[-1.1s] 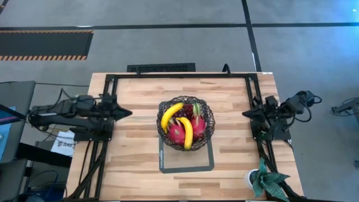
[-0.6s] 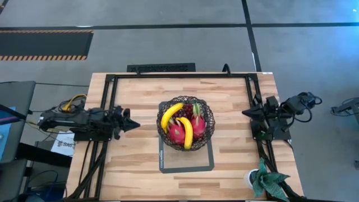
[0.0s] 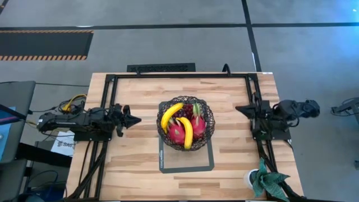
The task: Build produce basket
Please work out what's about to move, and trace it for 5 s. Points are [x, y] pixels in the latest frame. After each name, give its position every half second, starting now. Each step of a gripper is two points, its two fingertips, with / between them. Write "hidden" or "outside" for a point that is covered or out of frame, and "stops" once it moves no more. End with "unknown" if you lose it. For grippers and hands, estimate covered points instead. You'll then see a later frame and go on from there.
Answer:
robot's right gripper: [236, 109]/[236, 109] [228, 115]/[228, 115] [224, 115]/[224, 115] [224, 112]/[224, 111] stops

